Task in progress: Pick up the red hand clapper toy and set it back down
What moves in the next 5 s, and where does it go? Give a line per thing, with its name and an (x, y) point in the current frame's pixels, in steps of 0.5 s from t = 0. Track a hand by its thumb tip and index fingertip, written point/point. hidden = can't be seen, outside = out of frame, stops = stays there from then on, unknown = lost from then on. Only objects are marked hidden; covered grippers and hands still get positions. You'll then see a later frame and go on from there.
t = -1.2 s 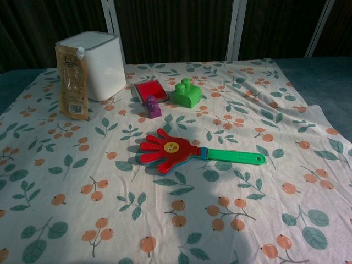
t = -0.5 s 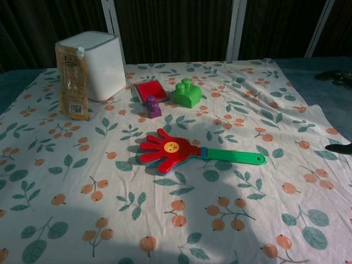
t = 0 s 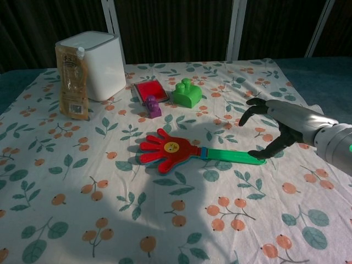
red hand clapper toy: (188, 152) (188, 152) (188, 152) (188, 152) (188, 152) (189, 153) (189, 147) (190, 136) (188, 127) (178, 70) (182, 88)
right robot hand: (248, 153)/(240, 125) (226, 158)/(222, 139) (222, 163)/(219, 147) (217, 164)/(215, 149) (213, 163)/(212, 149) (211, 163)/(212, 150) (211, 155)/(212, 143) (209, 141)/(212, 130) (208, 136)/(211, 125) (202, 92)/(205, 82) (209, 105)/(210, 94)

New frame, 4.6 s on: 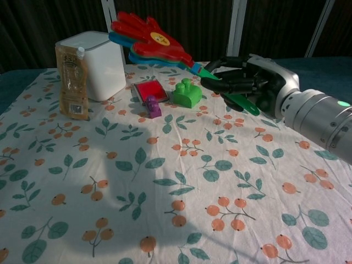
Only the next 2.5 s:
red hand clapper toy: (175, 56) (184, 96) (188, 62) (187, 78) (187, 121) (189, 146)
right robot hand: (201, 81)/(203, 71) (211, 111)/(212, 99) (219, 84)/(219, 72) (217, 97)/(218, 85) (214, 130)/(215, 118) (222, 145)/(216, 111)

